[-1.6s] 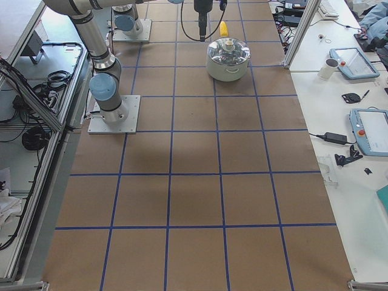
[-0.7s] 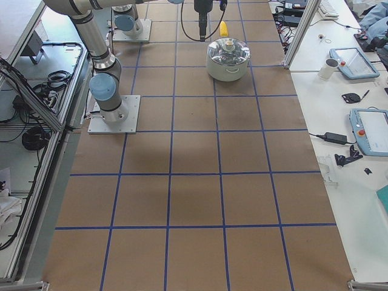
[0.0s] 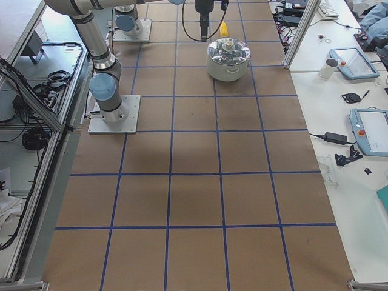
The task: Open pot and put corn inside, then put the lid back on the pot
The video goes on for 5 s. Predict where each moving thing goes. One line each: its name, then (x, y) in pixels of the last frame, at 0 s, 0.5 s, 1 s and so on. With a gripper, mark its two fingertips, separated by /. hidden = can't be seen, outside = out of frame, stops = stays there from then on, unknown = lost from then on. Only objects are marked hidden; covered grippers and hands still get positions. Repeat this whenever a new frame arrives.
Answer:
glass pot lid: (229, 50) (229, 50) (229, 50) (229, 50) (229, 50) (229, 50) (230, 46) (226, 45) (219, 46) (213, 48) (211, 49)
yellow corn cob: (224, 29) (224, 29) (224, 29) (224, 29) (224, 29) (224, 29) (224, 25) (225, 20) (227, 15) (229, 10) (230, 15)
robot's left gripper: outside/(211, 5) (225, 3)/(214, 8) (229, 7)/(217, 12) (232, 15)/(220, 18) (232, 20)/(220, 21) (229, 25)/(217, 26) (228, 30)/(216, 30) (224, 32)/(219, 32) (227, 23)/(221, 24) (230, 7)/(225, 9) (230, 15)/(225, 18)
robot's right gripper: (205, 31)/(205, 42) (219, 31)/(220, 43) (228, 31)/(228, 42) (231, 38)/(231, 49) (231, 43)/(231, 52) (231, 46)/(231, 51) (231, 35)/(232, 40) (218, 28)/(219, 33) (209, 35)/(210, 41) (214, 39)/(215, 46) (215, 39)/(216, 46)

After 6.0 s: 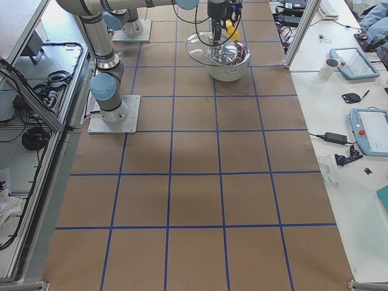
glass pot lid: (212, 49) (212, 49) (212, 49) (212, 49) (212, 49) (215, 46) (221, 41) (225, 40) (227, 43) (228, 47) (229, 49)
yellow corn cob: (232, 31) (231, 44) (231, 53) (229, 55) (228, 58) stops
robot's left gripper: (234, 37)/(228, 40) (233, 46)/(227, 48) (233, 48)/(228, 50) (237, 41)/(223, 47) (238, 29)/(224, 36) (240, 4)/(229, 12) outside/(228, 5) outside/(216, 0) outside outside/(210, 5) (210, 0)/(211, 7)
robot's right gripper: (215, 40)/(216, 46) (215, 40)/(216, 46) (215, 40)/(216, 46) (215, 40)/(216, 46) (215, 40)/(216, 46) (218, 38)/(219, 45) (226, 32)/(226, 38) (228, 33)/(229, 39) (230, 39)/(231, 44) (230, 42)/(232, 48) (231, 43)/(233, 49)

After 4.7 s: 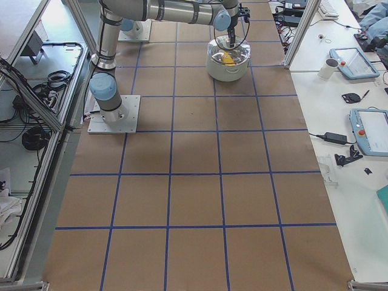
robot's left gripper: outside/(211, 6) outside/(210, 6) (204, 1)/(204, 7) (202, 3)/(203, 10) (202, 4)/(203, 10) (202, 4)/(203, 11) (202, 4)/(203, 11) (202, 3)/(203, 11) (202, 4)/(203, 11) (206, 2)/(207, 10) (209, 1)/(210, 9)
robot's right gripper: (231, 43)/(232, 48) (232, 44)/(233, 49) (232, 44)/(233, 50) (231, 45)/(233, 50) (231, 45)/(232, 50) (231, 45)/(232, 51) (230, 44)/(232, 51) (229, 37)/(232, 48) (215, 41)/(217, 52) (206, 42)/(207, 53) (206, 42)/(208, 53)

